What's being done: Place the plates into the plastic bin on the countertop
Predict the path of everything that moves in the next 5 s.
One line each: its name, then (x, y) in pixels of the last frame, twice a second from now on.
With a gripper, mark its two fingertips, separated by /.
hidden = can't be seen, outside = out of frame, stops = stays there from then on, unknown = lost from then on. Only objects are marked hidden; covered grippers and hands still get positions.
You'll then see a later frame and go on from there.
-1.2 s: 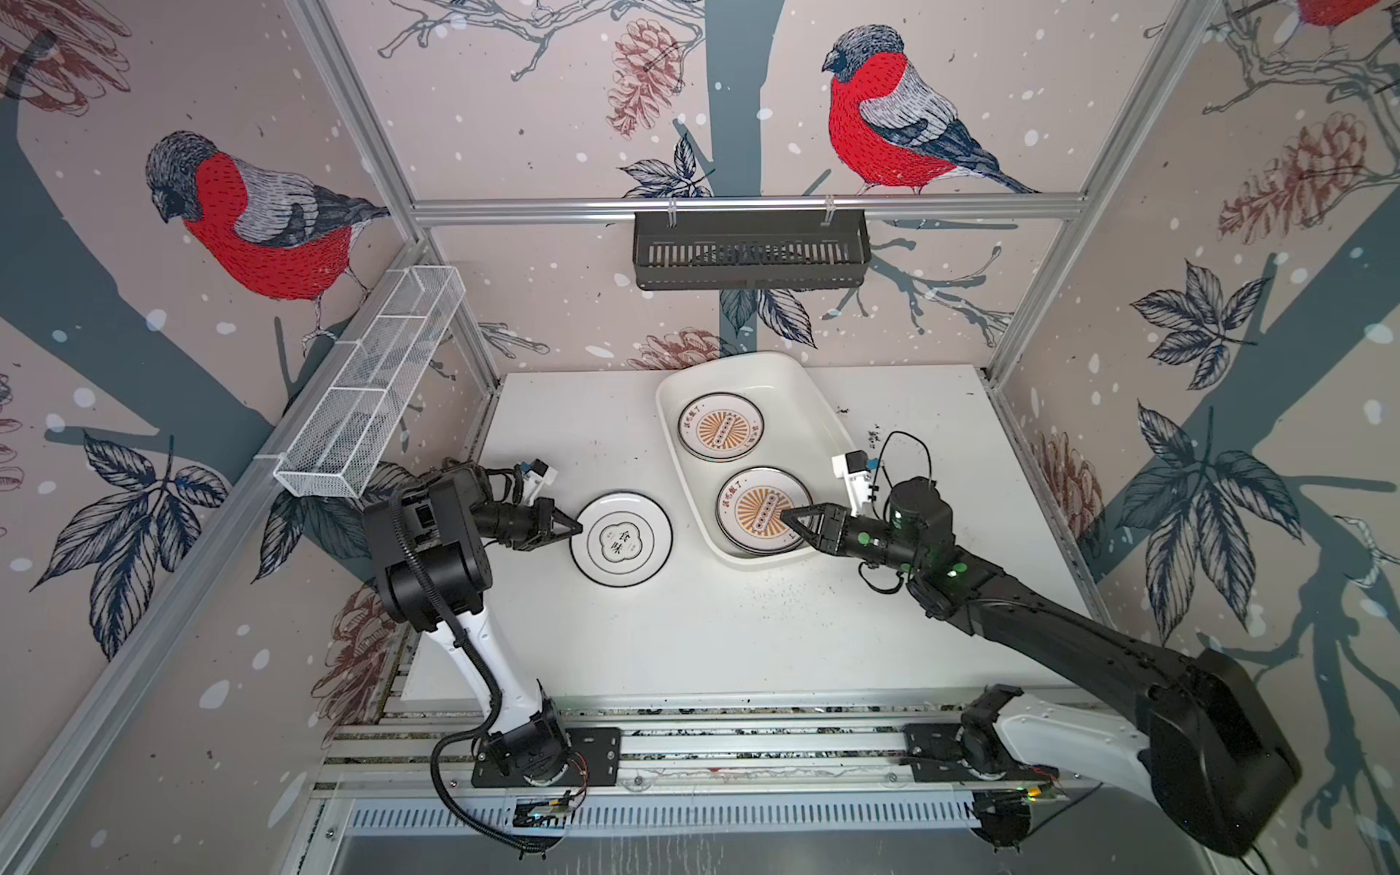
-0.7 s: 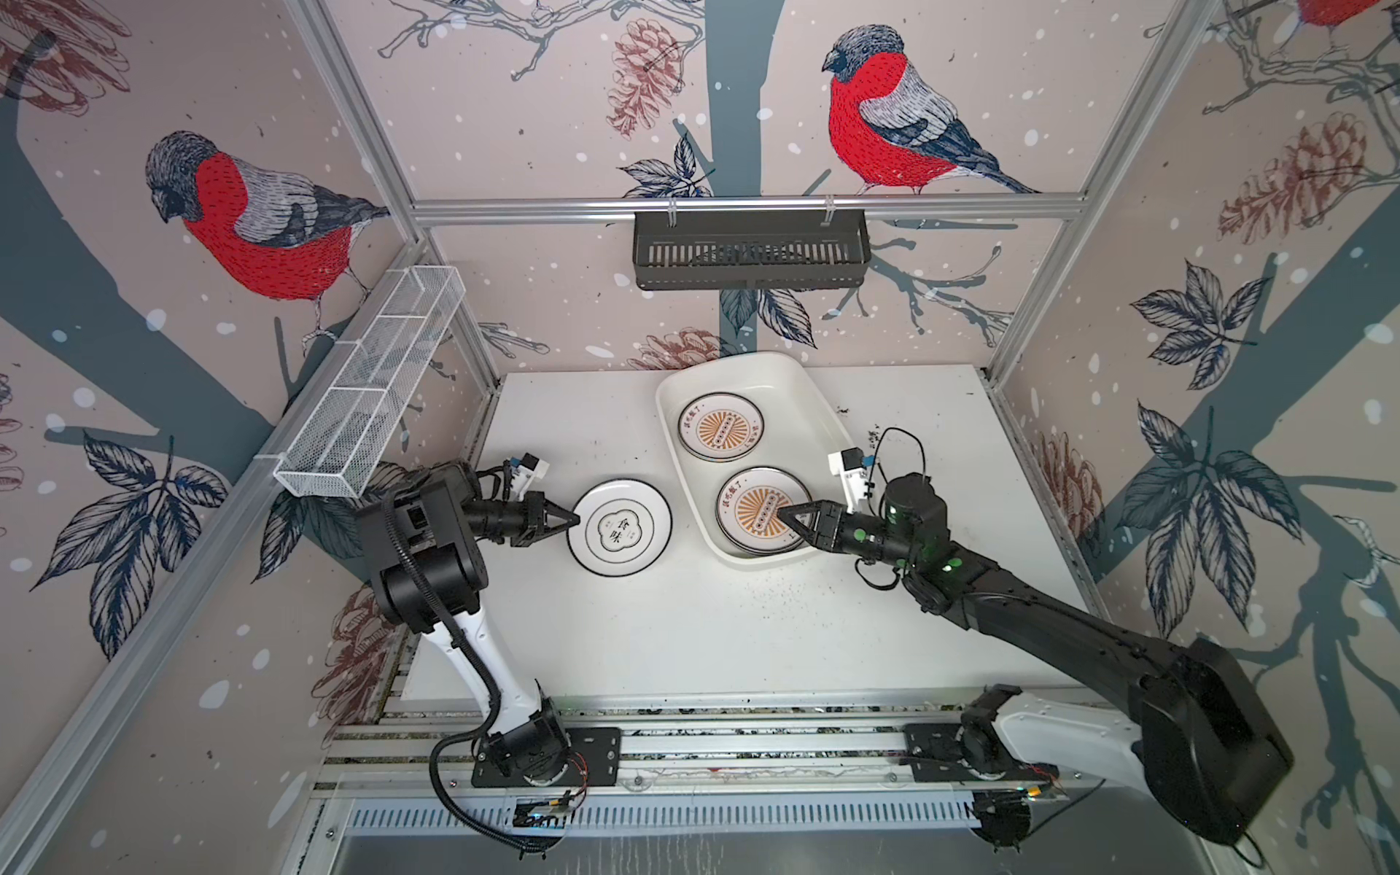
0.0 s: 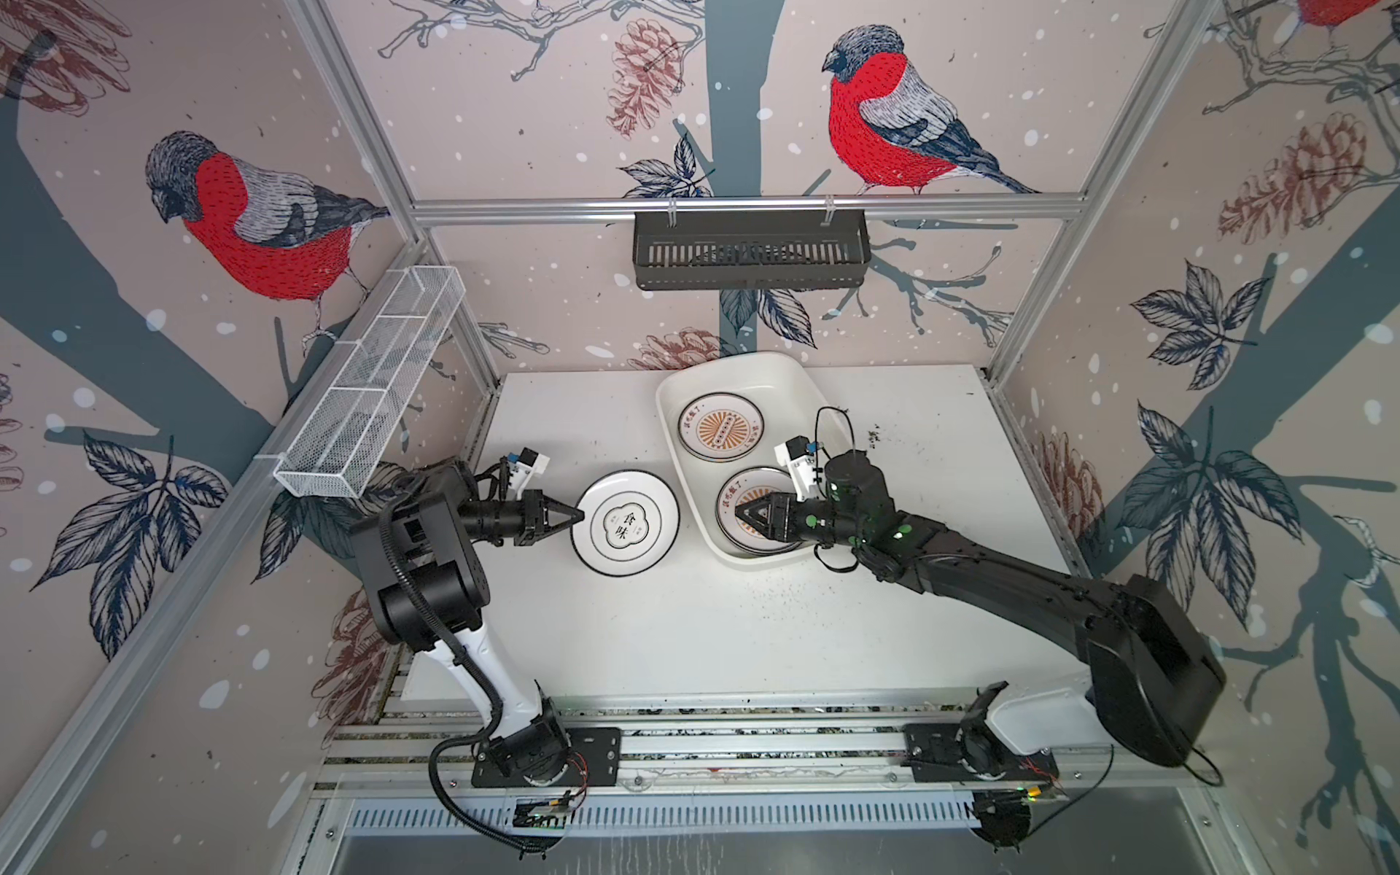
white plate with black rim: (626, 523) (632, 525) (637, 527) (641, 527) (644, 528) (656, 518) (697, 482) (730, 450) (740, 432) (739, 422) (733, 419)
robot's left gripper: (582, 517)/(583, 516) (588, 518)/(589, 518) (591, 517)/(593, 516) (597, 514)/(598, 514) (598, 514)/(599, 514) (590, 508)/(602, 507) (573, 492)/(594, 494) (568, 486)/(593, 490) (563, 478)/(591, 485) stops
robot's right gripper: (737, 510)/(748, 510) (702, 515)/(713, 515) (688, 517)/(699, 515) (688, 516)/(694, 515) (691, 514)/(692, 514) (697, 511)/(698, 511) (745, 472)/(746, 472) (781, 442)/(782, 442) (782, 434)/(783, 434) (774, 418)/(774, 419) (766, 416)/(767, 417)

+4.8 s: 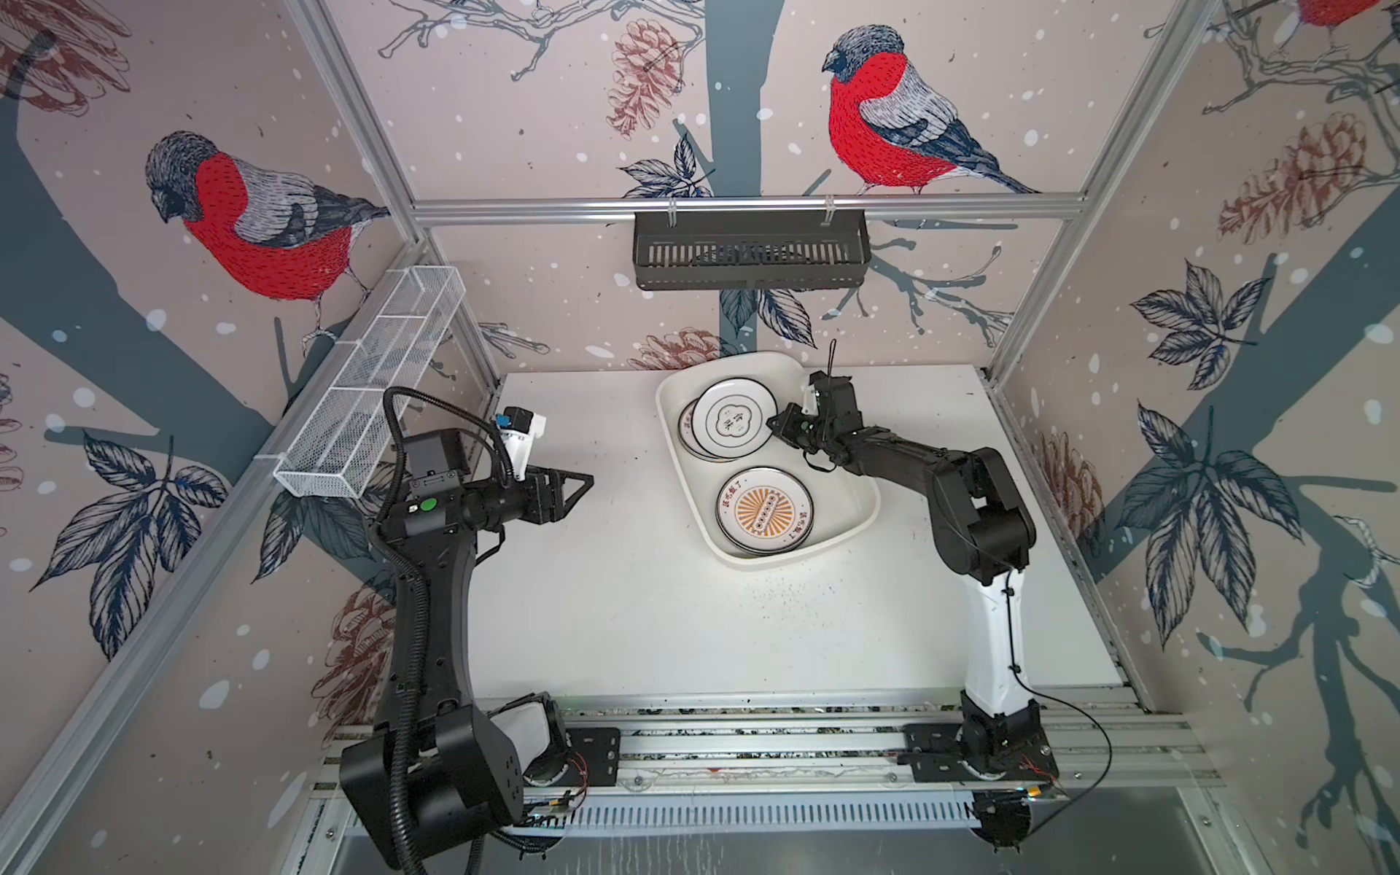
robot's left gripper: (565, 475)/(592, 480) (566, 473)/(593, 479) (568, 473)/(594, 479) (568, 473)/(594, 479) (567, 473)/(595, 480) (556, 477)/(597, 489) (534, 486)/(586, 494) (522, 504)/(575, 502) (526, 522)/(578, 518) (521, 514)/(575, 514) (543, 524)/(592, 523)
robot's right gripper: (769, 417)/(770, 418) (761, 416)/(764, 417) (758, 419)/(763, 422) (757, 424)/(762, 428) (756, 422)/(762, 425) (766, 419)/(773, 422) (809, 441)/(819, 443) (870, 440)/(910, 452) (928, 475)/(980, 489) (964, 500)/(1017, 522) (948, 498)/(1002, 514)

